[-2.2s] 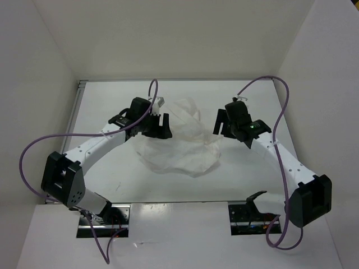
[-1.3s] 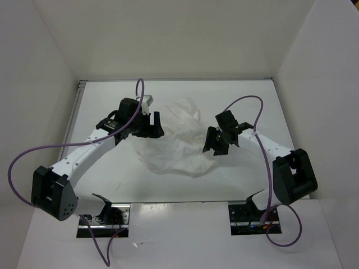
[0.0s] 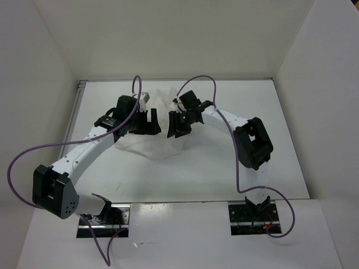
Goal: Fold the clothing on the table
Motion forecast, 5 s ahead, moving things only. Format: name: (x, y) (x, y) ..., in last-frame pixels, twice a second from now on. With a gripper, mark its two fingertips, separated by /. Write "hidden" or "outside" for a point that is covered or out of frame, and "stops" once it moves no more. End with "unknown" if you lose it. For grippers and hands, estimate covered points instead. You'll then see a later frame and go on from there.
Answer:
white pleated skirt: (156, 128) (156, 128) (153, 130) (151, 130) (151, 130) (169, 116) (185, 112) (173, 102) (173, 105) (192, 129) (193, 130)
robot's left gripper: (145, 129)/(160, 130) (142, 130)/(157, 131) (141, 130)/(157, 130) (140, 131)/(156, 131) (140, 132)/(156, 132) (140, 131)/(155, 131) (138, 131)/(153, 131) (137, 131)/(152, 131) (136, 131)/(151, 131) (148, 140)/(162, 140) (159, 152)/(172, 153)
robot's right gripper: (168, 136)/(175, 137) (172, 122)/(179, 121) (167, 126)/(175, 125) (162, 125)/(169, 124) (166, 129)/(166, 129) (169, 93)/(169, 93) (182, 76)/(182, 76) (171, 66)/(171, 66) (212, 117)/(212, 117) (232, 137)/(232, 137) (232, 140)/(235, 142)

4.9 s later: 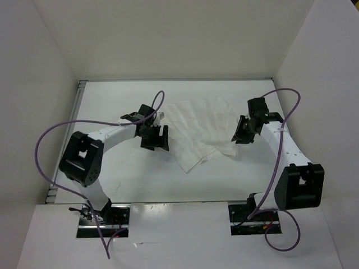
white pleated skirt: (193, 130) (193, 130) (187, 120) (187, 120) (186, 119) (186, 119) (186, 119) (181, 120) stops
robot's left gripper: (155, 150)/(169, 150) (171, 148)/(171, 148) (151, 122)/(156, 121) (147, 128)/(156, 127) (147, 137)/(156, 136) (149, 145)/(156, 143) (152, 147)/(154, 146) (144, 140)/(144, 140) (134, 130)/(145, 127) (140, 142)/(149, 138) (150, 141)/(150, 141)
robot's right gripper: (232, 140)/(235, 142) (232, 142)/(235, 143) (220, 148)/(224, 150) (203, 156)/(210, 158) (205, 150)/(205, 150) (206, 151)/(206, 151) (206, 151)/(206, 151) (208, 150)/(208, 150) (213, 147)/(220, 150) (210, 151)/(217, 154) (208, 152)/(214, 155)

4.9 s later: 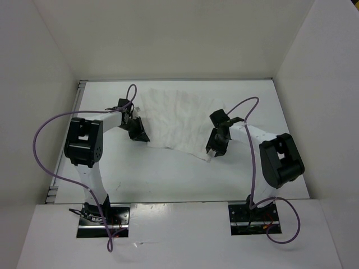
white pleated skirt: (181, 120) (181, 120) (187, 115) (202, 101) (191, 124) (181, 148) (179, 129) (183, 90) (179, 137) (179, 134) (180, 129)
robot's left gripper: (149, 141)/(149, 141) (151, 141)/(151, 141) (151, 134)/(151, 134) (149, 82)/(149, 82) (148, 111)/(148, 111) (145, 113)/(145, 113) (153, 92)/(153, 92) (149, 110)/(149, 110) (145, 157)/(145, 157) (142, 135)/(142, 135) (146, 118)/(146, 118)
robot's right gripper: (208, 152)/(215, 155) (206, 157)/(213, 160) (207, 137)/(207, 137) (224, 84)/(224, 84) (226, 120)/(226, 120) (227, 123)/(227, 123) (222, 92)/(222, 92) (219, 117)/(219, 117) (211, 166)/(211, 166) (216, 149)/(216, 149) (217, 137)/(217, 137)

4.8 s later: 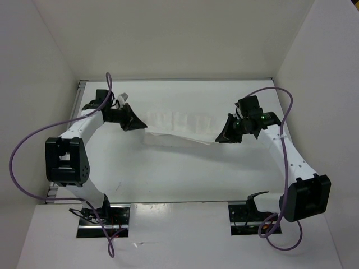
white pleated skirt: (179, 129) (182, 128) (183, 132) (188, 133) (193, 129) (194, 129) (194, 129) (179, 130) (172, 130) stops
robot's left gripper: (146, 126)/(146, 126) (147, 116)/(147, 116) (142, 128)/(142, 128) (148, 119)/(148, 119) (150, 111)/(153, 107) (157, 91)/(158, 89) (170, 114)/(170, 114) (157, 125)/(157, 125) (143, 131)/(143, 131) (161, 108)/(161, 108) (169, 126)/(169, 126)
robot's right gripper: (218, 140)/(218, 140) (217, 132)/(217, 132) (217, 149)/(217, 149) (217, 136)/(217, 136) (218, 123)/(220, 125) (224, 108)/(231, 112) (222, 126)/(228, 131) (226, 130)/(230, 134) (218, 132)/(218, 132) (210, 124)/(210, 124) (202, 126)/(202, 126)

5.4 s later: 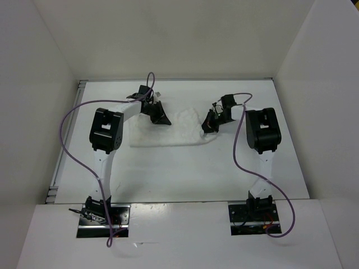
robot's left gripper: (171, 124)/(171, 124) (171, 122)/(171, 122) (171, 122)/(171, 122) (168, 124)/(170, 124) (165, 124)/(167, 123) (124, 112)/(127, 110) (130, 113)/(130, 113) (135, 114)/(135, 114) stops
robot's right gripper: (197, 132)/(197, 132) (200, 147)/(200, 147) (201, 146)/(203, 148) (208, 136)/(218, 147) (203, 130)/(209, 136) (194, 135)/(200, 139) (193, 132)/(199, 136) (193, 132)/(199, 137) (195, 134)/(195, 134) (193, 130)/(193, 130) (202, 147)/(208, 150)

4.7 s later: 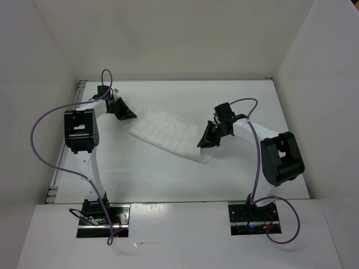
white pleated skirt: (169, 133) (170, 136) (171, 136) (170, 136) (169, 137) (176, 140) (176, 140) (176, 140) (177, 140) (179, 139) (185, 134)
robot's left gripper: (136, 116)/(136, 116) (134, 106)/(136, 104) (176, 116)/(178, 114) (181, 128)/(183, 127) (179, 136)/(181, 135) (181, 142)/(183, 140) (182, 132)/(182, 132) (186, 147)/(186, 147) (184, 153)/(184, 153) (188, 160)/(188, 160) (200, 147)/(200, 147)
robot's right gripper: (198, 146)/(198, 147) (205, 138)/(215, 145) (205, 147)/(218, 158) (199, 147)/(210, 158) (201, 149)/(201, 149) (217, 137)/(217, 137) (216, 137)/(216, 137) (216, 137)/(216, 137) (215, 136)/(215, 136) (215, 132)/(215, 132) (206, 128)/(206, 128)

